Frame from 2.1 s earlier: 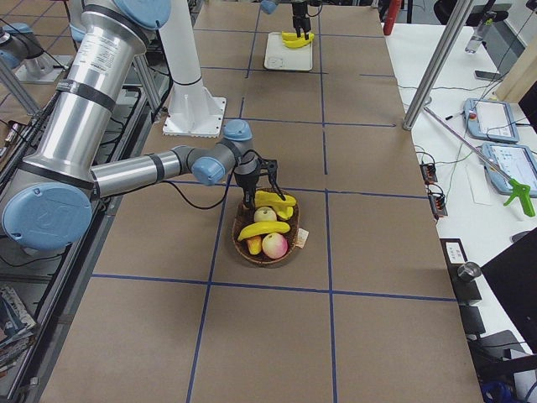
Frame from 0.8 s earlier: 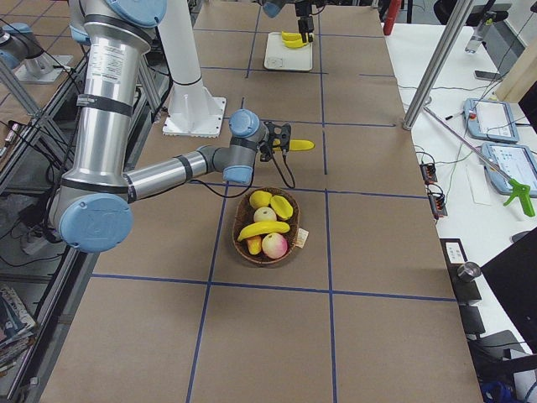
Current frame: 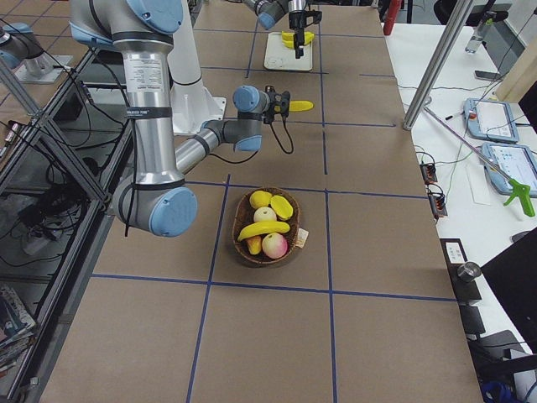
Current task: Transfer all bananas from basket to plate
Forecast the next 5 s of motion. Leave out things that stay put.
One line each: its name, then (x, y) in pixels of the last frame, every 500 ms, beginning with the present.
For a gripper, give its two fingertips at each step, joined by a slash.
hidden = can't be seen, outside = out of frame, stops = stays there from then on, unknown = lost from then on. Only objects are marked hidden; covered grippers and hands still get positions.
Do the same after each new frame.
yellow banana: (294, 106) (291, 92) (290, 85) (289, 84) (289, 83) (290, 83) (290, 81) (290, 69) (290, 58) (290, 49) (293, 47)
robot's left gripper: (298, 62)/(301, 60) (295, 76)/(298, 74) (294, 82)/(297, 81) (295, 86)/(297, 85) (296, 87)/(297, 87) (296, 87)/(297, 87) (298, 86)/(300, 86) (300, 79)/(302, 81) (298, 64)/(301, 67) (303, 44)/(307, 46) (305, 36)/(309, 38)
robot's right gripper: (275, 99)/(275, 108) (274, 87)/(274, 96) (274, 81)/(274, 90) (274, 80)/(273, 89) (274, 81)/(273, 89) (274, 76)/(273, 94) (275, 75)/(273, 95) (281, 83)/(277, 103) (276, 93)/(273, 111) (272, 103)/(270, 121) (271, 105)/(270, 123)

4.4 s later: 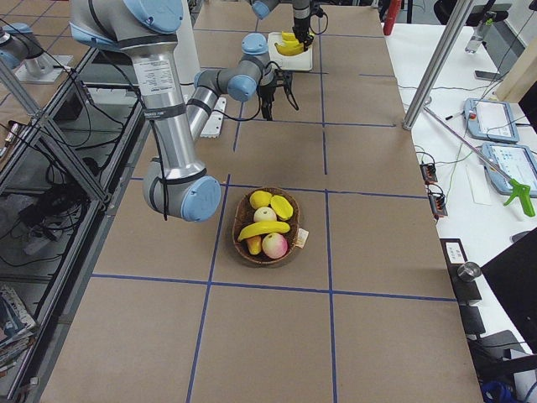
yellow banana: (289, 50) (292, 47) (295, 45) (298, 44) stops
robot's left gripper: (302, 49)/(306, 52) (305, 37)/(309, 39) (306, 38)/(310, 40) (309, 41)/(313, 43) (310, 39)/(316, 41) (309, 33)/(321, 35) (304, 38)/(314, 40) (290, 54)/(296, 58) (287, 58)/(294, 62) stops
robot's right gripper: (272, 102)/(270, 120) (271, 105)/(270, 123) (271, 105)/(269, 123) (271, 105)/(269, 123) (271, 104)/(269, 122) (273, 108)/(271, 126) (271, 132)/(273, 150) (263, 164)/(269, 182) (256, 201)/(264, 221) (252, 221)/(261, 240) (253, 231)/(259, 244)

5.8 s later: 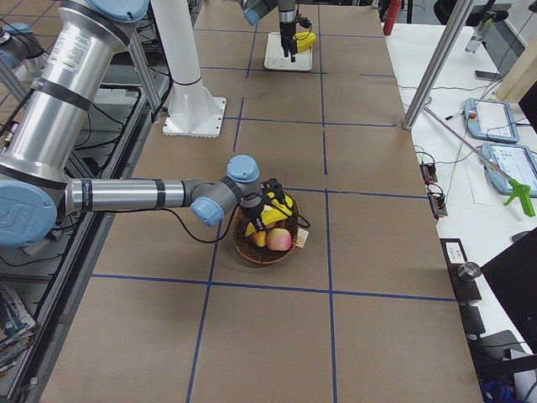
yellow banana: (268, 219) (283, 199) (297, 176) (308, 152) (304, 124) (300, 95) (297, 83) stops
robot's left gripper: (288, 58)/(294, 63) (290, 59)/(297, 63) (296, 61)/(302, 63) (296, 62)/(302, 61) (294, 64)/(301, 63) (296, 73)/(304, 71) (298, 78)/(307, 77) (299, 82)/(306, 81) stops
robot's right gripper: (257, 217)/(261, 226) (268, 202)/(271, 212) (286, 174)/(288, 184) (296, 132)/(296, 142) (291, 100)/(291, 110) (284, 87)/(283, 96) (277, 82)/(277, 91) (276, 79)/(276, 89) (276, 79)/(275, 88) (275, 75)/(275, 93) (276, 83)/(275, 103)

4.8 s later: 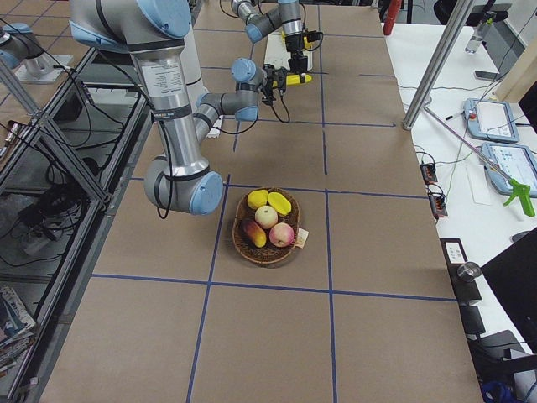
yellow banana: (294, 80) (294, 81) (291, 76) (286, 67) (280, 46) (282, 39) (284, 31) (288, 33) (294, 43) (299, 51) (300, 55)
robot's left gripper: (301, 84)/(305, 83) (301, 85)/(304, 85) (303, 82)/(306, 83) (299, 64)/(302, 66) (293, 47)/(295, 51) (293, 39)/(295, 43) (297, 27)/(300, 32) (299, 27)/(303, 30) (305, 40)/(310, 42) (308, 47)/(312, 49) (307, 45)/(317, 48)
robot's right gripper: (275, 77)/(275, 98) (274, 85)/(273, 106) (271, 83)/(269, 104) (276, 94)/(274, 114) (276, 116)/(276, 136) (275, 143)/(278, 163) (272, 176)/(281, 198) (272, 219)/(283, 244) (266, 232)/(278, 258) stops

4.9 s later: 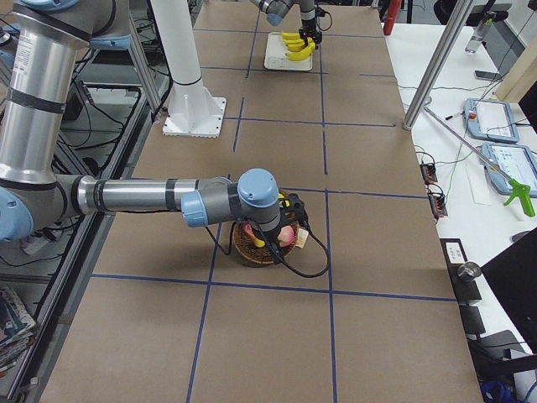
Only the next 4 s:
robot's left gripper: (308, 47)/(316, 50) (310, 29)/(319, 33) (308, 10)/(311, 16) outside/(303, 3) outside outside outside outside outside
robot's right gripper: (266, 232)/(277, 258) (265, 233)/(276, 259) (263, 236)/(273, 262) (263, 237)/(273, 263) (257, 244)/(266, 271) (250, 268)/(255, 298) (260, 260)/(262, 290) (261, 250)/(263, 280) (261, 250)/(262, 279)

